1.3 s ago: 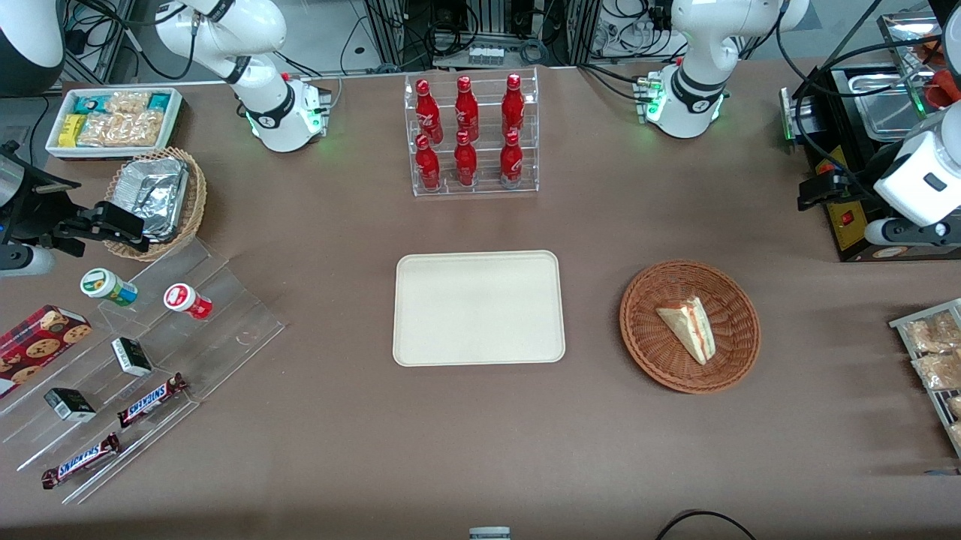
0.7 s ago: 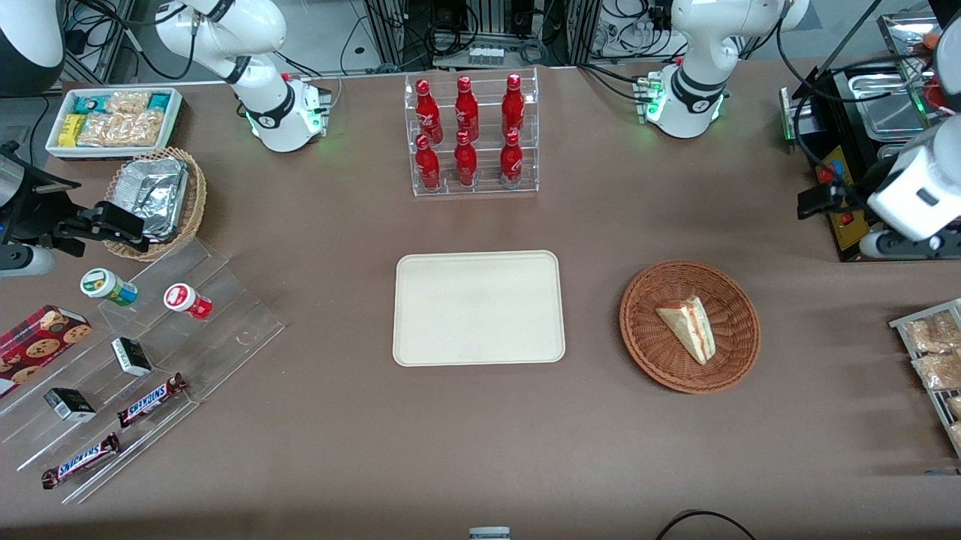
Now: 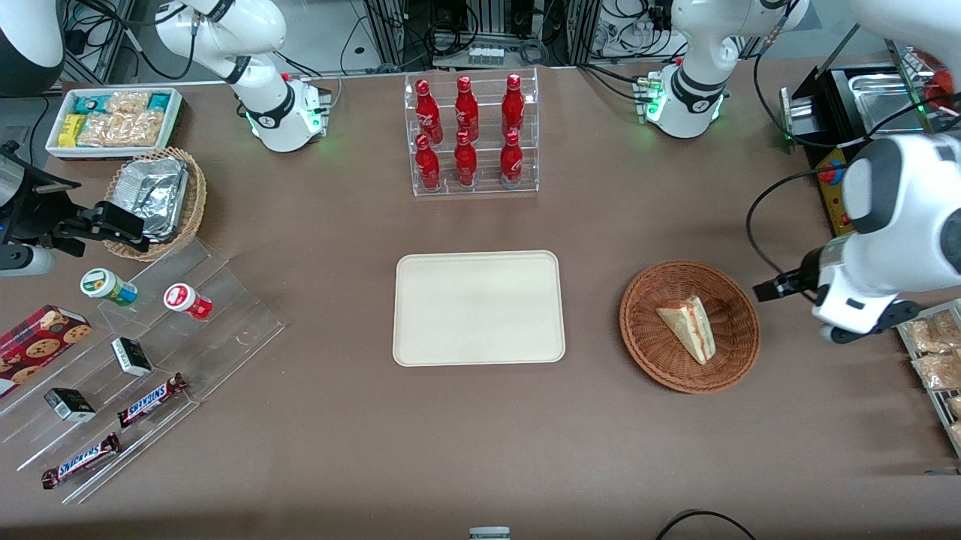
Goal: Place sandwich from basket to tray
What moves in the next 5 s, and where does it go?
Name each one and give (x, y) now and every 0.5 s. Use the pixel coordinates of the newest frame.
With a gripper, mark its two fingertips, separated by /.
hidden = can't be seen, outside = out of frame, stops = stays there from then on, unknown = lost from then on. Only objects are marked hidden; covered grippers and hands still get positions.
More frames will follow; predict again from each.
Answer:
triangular sandwich: (688, 327) (688, 327) (688, 327) (688, 327) (688, 327) (692, 319) (687, 312) (632, 312) (577, 312) (541, 312) (516, 312)
gripper: (760, 291)/(806, 273) (715, 315)/(752, 291) (695, 324)/(731, 300) (681, 326)/(716, 303) (679, 320)/(707, 302) (688, 318)/(697, 311) (704, 294)/(710, 291) (650, 281)/(658, 278) (575, 288)/(582, 286) (540, 292)/(547, 291) (511, 292)/(517, 292)

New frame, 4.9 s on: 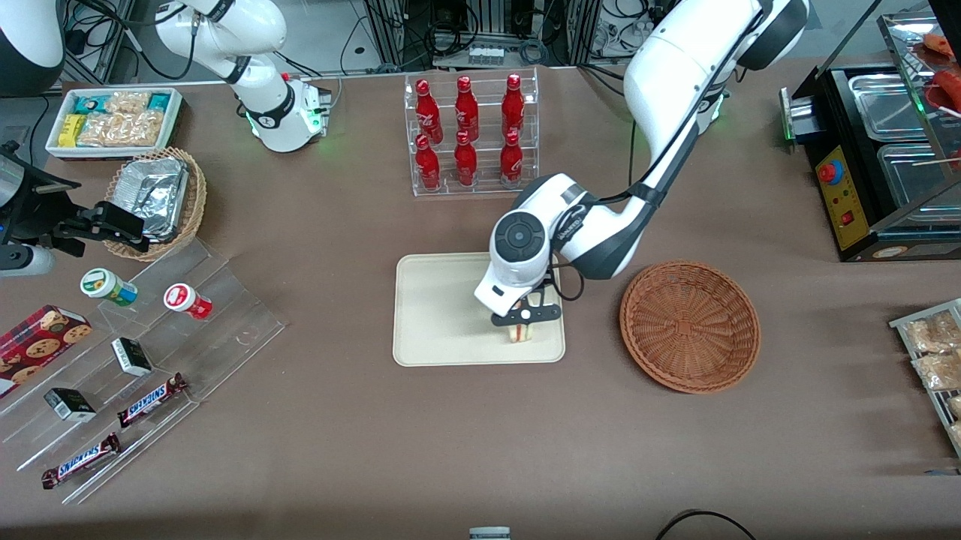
gripper: (517, 291)/(524, 291) (501, 294)/(507, 293) (500, 294)/(506, 294) (488, 299)/(518, 295) (519, 308)/(563, 292) (601, 295)/(649, 273) (681, 288)/(732, 267) (750, 266)/(806, 254) (793, 243)/(851, 235) (811, 239)/(871, 232) (806, 226)/(866, 219)

